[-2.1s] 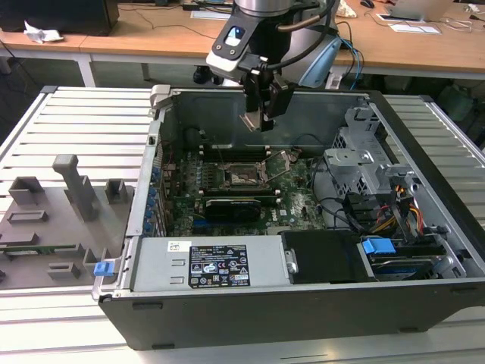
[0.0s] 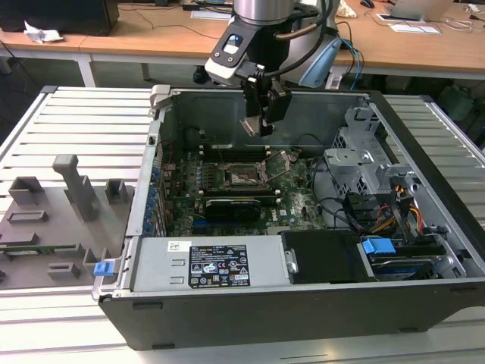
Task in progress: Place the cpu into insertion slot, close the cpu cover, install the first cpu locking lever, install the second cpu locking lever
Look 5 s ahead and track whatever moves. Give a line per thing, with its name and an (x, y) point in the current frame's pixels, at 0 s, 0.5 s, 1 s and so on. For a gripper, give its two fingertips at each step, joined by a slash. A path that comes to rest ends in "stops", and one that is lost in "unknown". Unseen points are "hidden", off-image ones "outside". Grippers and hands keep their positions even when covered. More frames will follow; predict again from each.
square silver CPU: (255, 124) (255, 125) (255, 126) (255, 127) (255, 129) (255, 132) (256, 134) (256, 137) stops
gripper: (264, 136)/(253, 121) (264, 137)/(253, 122) (264, 138)/(253, 123) (263, 139)/(253, 124) (263, 140)/(253, 125) (263, 143)/(253, 128) (262, 146)/(254, 130) (261, 149)/(255, 133) stops

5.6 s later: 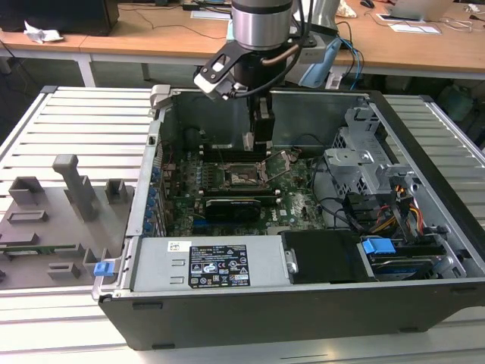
square silver CPU: (257, 141) (257, 142) (257, 142) (257, 143) (257, 144) (256, 145) (255, 147) (254, 148) (253, 150) (252, 153) (251, 155)
gripper: (259, 153)/(256, 136) (259, 153)/(257, 137) (259, 154)/(257, 138) (259, 155)/(257, 138) (259, 155)/(257, 139) (258, 156)/(257, 140) (258, 157)/(257, 141) (257, 159)/(257, 143) (255, 161)/(254, 145) (253, 164)/(252, 148) (252, 166)/(251, 150)

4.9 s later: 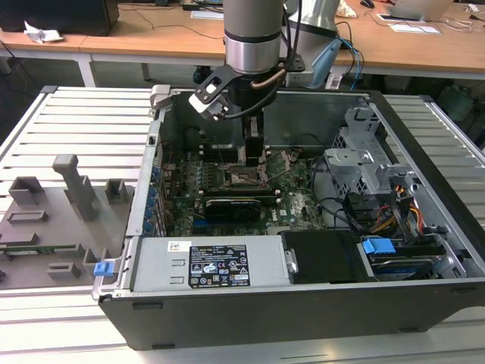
square silver CPU: (252, 155) (251, 157) (249, 159) (248, 162) (247, 165) (245, 167) (244, 169) stops
gripper: (253, 166)/(251, 150) (252, 168)/(250, 152) (251, 171)/(249, 155) (250, 173)/(248, 157) (248, 176)/(246, 160) (246, 178)/(244, 163) (245, 181)/(243, 166) stops

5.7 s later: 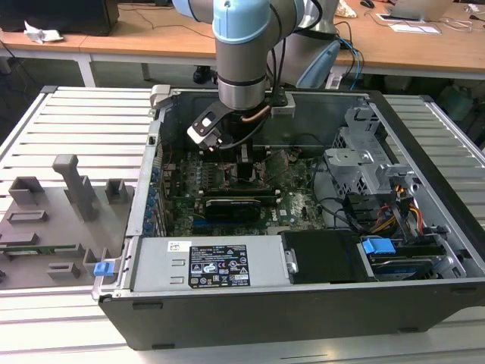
metal CPU socket cover: (276, 165) (271, 165) stops

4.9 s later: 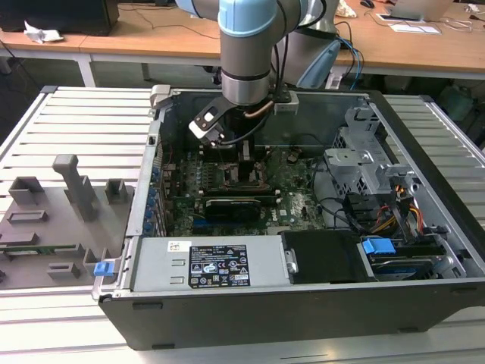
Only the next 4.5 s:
gripper: (245, 182)/(243, 166) (244, 177)/(244, 172) (244, 173)/(244, 173) (244, 173)/(244, 173) (244, 173)/(244, 173) (244, 172)/(244, 172) (244, 171)/(244, 170) (244, 168)/(244, 168) (245, 162)/(245, 162) (246, 150)/(246, 150)

